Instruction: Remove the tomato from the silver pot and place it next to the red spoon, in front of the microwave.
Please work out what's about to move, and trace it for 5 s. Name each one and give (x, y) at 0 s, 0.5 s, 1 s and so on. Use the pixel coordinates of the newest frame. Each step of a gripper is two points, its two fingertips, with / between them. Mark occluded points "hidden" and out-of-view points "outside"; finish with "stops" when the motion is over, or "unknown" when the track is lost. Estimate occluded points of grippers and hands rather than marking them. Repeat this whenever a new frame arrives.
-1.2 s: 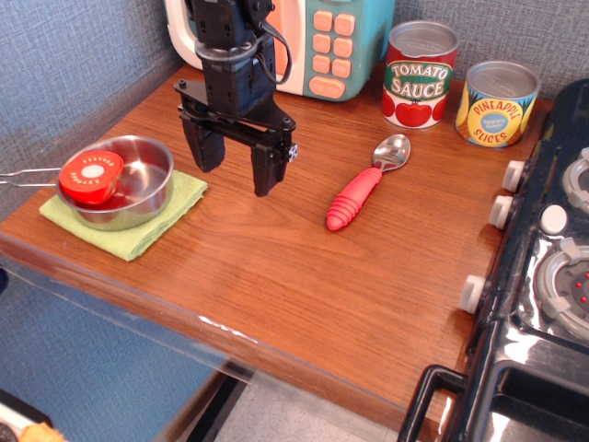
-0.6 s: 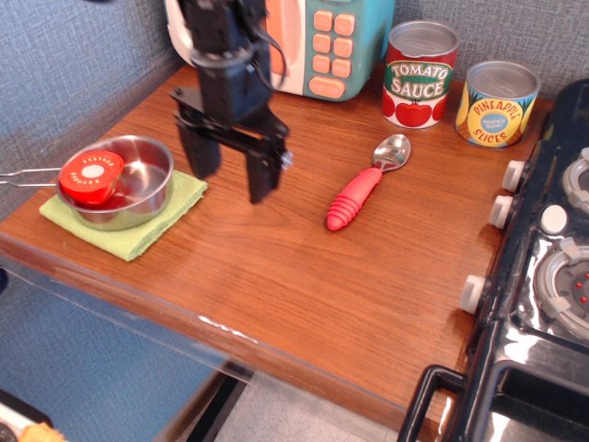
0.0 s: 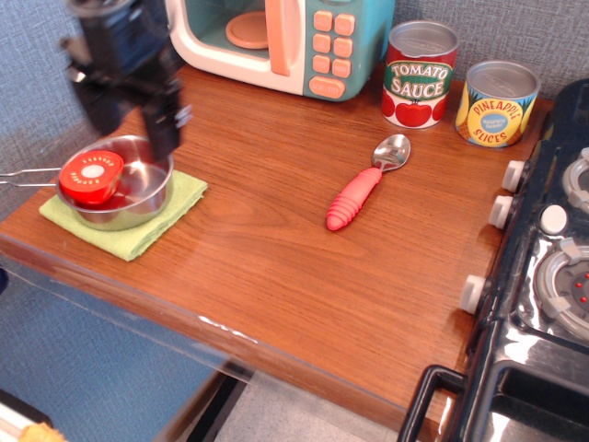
red toy tomato half: (91, 178) (92, 178) (99, 177) (105, 176) (102, 179) (102, 172) (159, 137) (258, 160) (316, 178) (316, 160) (303, 153)
black robot gripper: (107, 134)/(161, 158) (69, 154)/(122, 172) (83, 163)/(136, 183) (97, 173)/(149, 193) (94, 180)/(141, 198) (93, 177)/(136, 191) (149, 141)/(197, 160) (243, 166)/(292, 185) (299, 188)/(345, 202) (300, 170)/(341, 182) (287, 165)/(328, 175)

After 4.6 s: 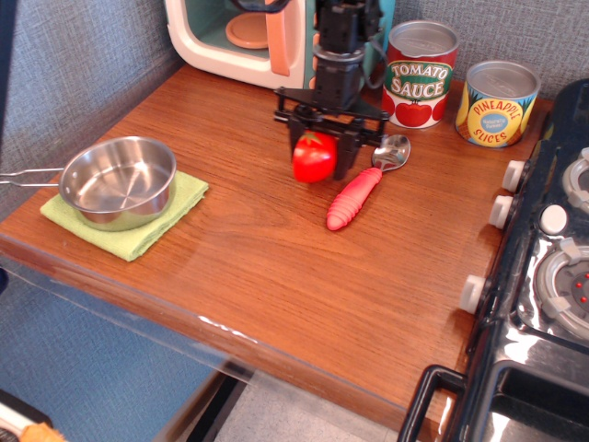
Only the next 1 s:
black robot gripper: (298, 168)/(339, 180) (285, 159)/(328, 170) (277, 132)/(330, 143)

